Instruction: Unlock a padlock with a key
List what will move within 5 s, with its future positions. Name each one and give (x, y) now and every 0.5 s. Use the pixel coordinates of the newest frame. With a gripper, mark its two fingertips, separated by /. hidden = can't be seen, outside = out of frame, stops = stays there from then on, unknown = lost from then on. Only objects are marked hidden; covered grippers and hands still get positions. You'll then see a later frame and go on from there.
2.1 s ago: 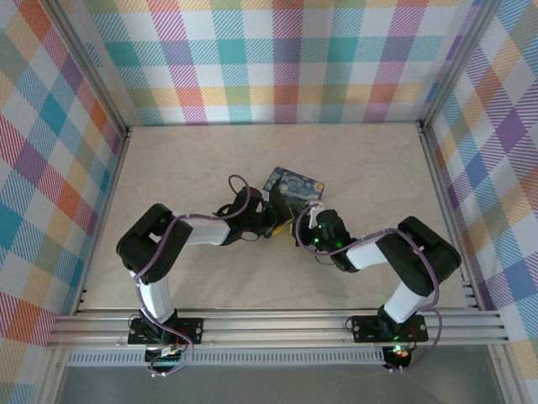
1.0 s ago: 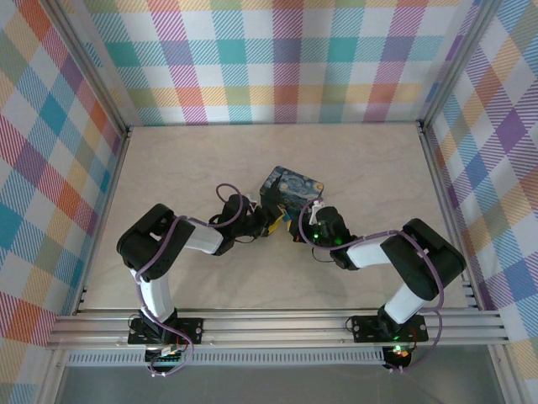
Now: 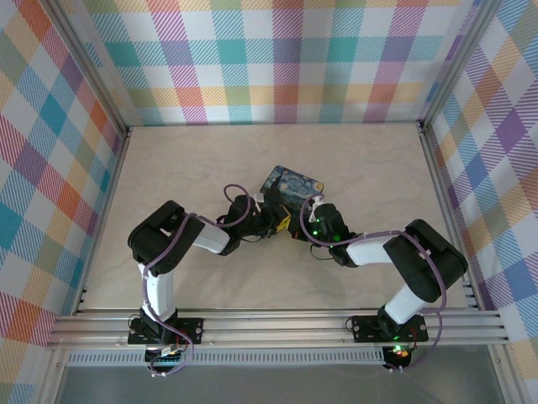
robot's right gripper: (289, 220)/(289, 220) (289, 220)/(290, 220) (288, 219)/(289, 219) (288, 219)/(288, 219) (286, 215)/(291, 218) (294, 206)/(314, 203) (287, 223)/(304, 195) (286, 235)/(295, 208) (288, 235)/(294, 216) (287, 224)/(290, 215) (287, 220)/(288, 218)

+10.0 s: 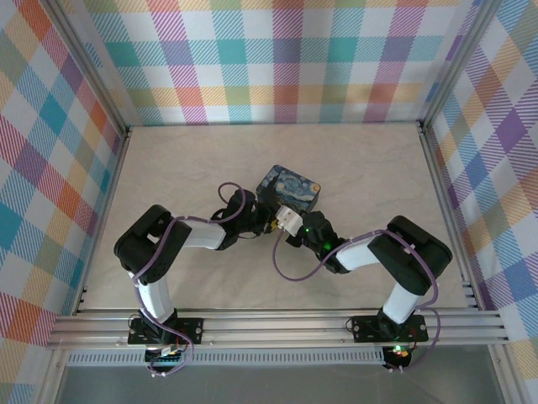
blue Starry Night tin box: (288, 191) (288, 191) (288, 192) (288, 192) (288, 193) (278, 196) (269, 198) (264, 199) (262, 199) stops
robot's left gripper: (281, 216)/(286, 209) (269, 218)/(278, 204) (237, 200)/(256, 184) (254, 181)/(273, 176) (261, 182)/(275, 179) (251, 188)/(258, 185) (241, 198)/(247, 194) (239, 205)/(245, 200) (238, 206)/(244, 202) (238, 211)/(244, 206) (237, 213)/(243, 209)
robot's right gripper: (285, 215)/(285, 215) (285, 216)/(285, 215) (284, 217)/(285, 217) (284, 218)/(285, 218) (284, 218)/(285, 218) (284, 221)/(285, 221) (285, 225)/(285, 225) (287, 224)/(287, 224) (287, 226)/(291, 225) (283, 217)/(293, 214) (276, 203)/(286, 200)

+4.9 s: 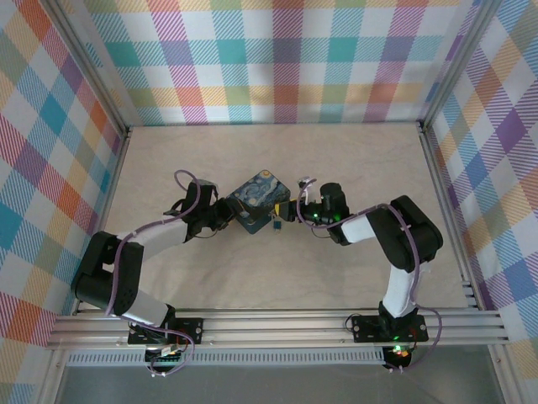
robot's right gripper: (276, 203)/(286, 200) (276, 214)/(287, 210) (270, 211)/(280, 207) (266, 216)/(275, 212) (266, 217)/(273, 214) (266, 218)/(271, 216) (267, 220)/(271, 218) (270, 221)/(271, 221) (271, 222)/(272, 221) (274, 220)/(274, 220) (276, 217)/(276, 217)

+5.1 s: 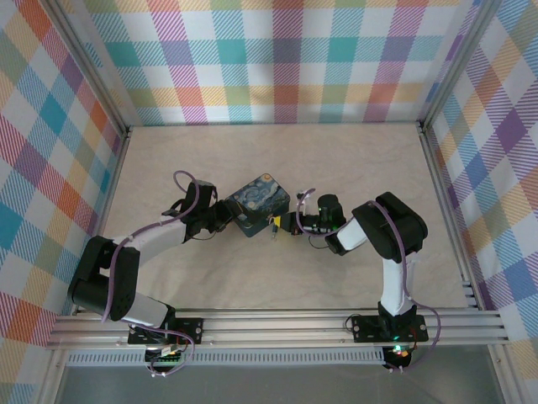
small blue padlock with key: (274, 227) (275, 223) (278, 220) (289, 225) (300, 230) (307, 251) (307, 259) stops
robot's left gripper: (234, 217)/(241, 211) (234, 217)/(242, 212) (234, 219)/(242, 212) (223, 221)/(238, 211) (202, 205)/(223, 193) (189, 204)/(213, 190) (189, 205)/(213, 192) (189, 206)/(213, 193) (187, 206)/(212, 194) (169, 197)/(196, 185) (147, 199)/(178, 187)
robot's right gripper: (276, 216)/(276, 216) (279, 210)/(279, 210) (281, 207)/(282, 207) (289, 204)/(289, 204) (301, 214)/(301, 214) (310, 242)/(310, 242) (306, 249)/(307, 249) (304, 250)/(306, 250) (305, 244)/(312, 244) (316, 214)/(338, 211) (350, 197)/(380, 197)

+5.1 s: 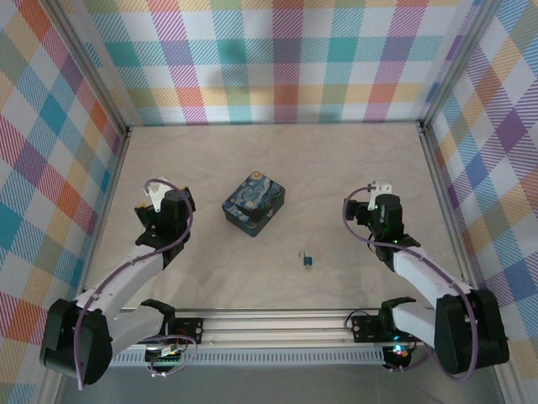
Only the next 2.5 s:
robot's left gripper: (146, 202)/(177, 191) (157, 201)/(188, 197) (167, 199)/(197, 198) stops

